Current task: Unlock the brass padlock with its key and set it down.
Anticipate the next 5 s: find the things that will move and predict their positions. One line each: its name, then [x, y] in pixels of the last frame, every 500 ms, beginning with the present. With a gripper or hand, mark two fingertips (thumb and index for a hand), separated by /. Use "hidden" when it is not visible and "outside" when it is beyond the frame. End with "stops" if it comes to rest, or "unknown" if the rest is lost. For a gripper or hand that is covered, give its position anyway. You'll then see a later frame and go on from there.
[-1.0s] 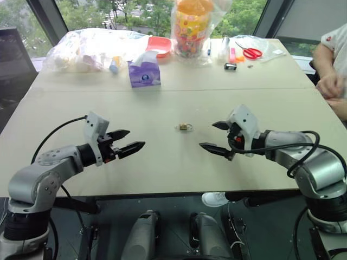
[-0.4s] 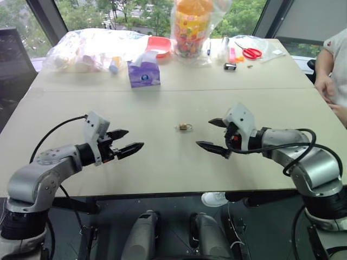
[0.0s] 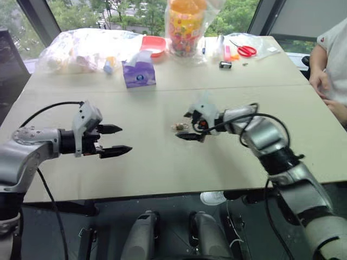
brass padlock: [181, 127] [181, 127] [179, 126] [173, 118] [168, 107] [164, 101] [164, 105] stops
small silver key: [173, 127] [173, 127] [172, 127] [166, 118] [158, 106] [155, 100] [155, 105] stops
left gripper: [123, 129]/[132, 148] [125, 133]/[137, 151] [127, 127]/[139, 145] [136, 118]/[145, 131] [146, 105]/[152, 113] [156, 99]/[157, 101] [156, 102]/[157, 105] [153, 103]/[157, 111] [153, 101]/[158, 111] [155, 104]/[156, 107] [157, 106]/[158, 107]
right gripper: [183, 116]/[175, 135] [177, 118]/[172, 135] [178, 122]/[175, 133] [172, 114]/[169, 122] [164, 103]/[163, 112] [159, 96]/[159, 107] [160, 100]/[159, 110] [160, 101]/[159, 112] stops
hand on the left: [327, 89]/[326, 99] [327, 87]/[325, 99] [327, 86]/[324, 98] [328, 84]/[323, 97] [329, 83]/[324, 95] [330, 83]/[325, 95] [331, 81]/[326, 93] stops

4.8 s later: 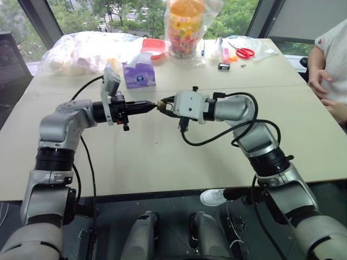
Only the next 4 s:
brass padlock: [164, 106] [166, 109] [164, 107] [164, 105] [164, 104] [163, 102] [162, 102] [177, 110] [194, 116]
left gripper: [156, 105]/[157, 106] [158, 107]/[159, 109] [154, 100]/[157, 107] [161, 101]/[163, 105] [162, 99]/[164, 103] [162, 97]/[164, 100] [162, 96]/[163, 98] [176, 104]/[178, 106] [194, 109]/[195, 111]
right gripper: [160, 100]/[159, 111] [163, 105]/[162, 114] [160, 101]/[159, 112] [160, 100]/[159, 111] [167, 93]/[162, 107] [175, 83]/[165, 104] [181, 78]/[167, 102] [203, 106]/[189, 126] [220, 129]/[207, 146]

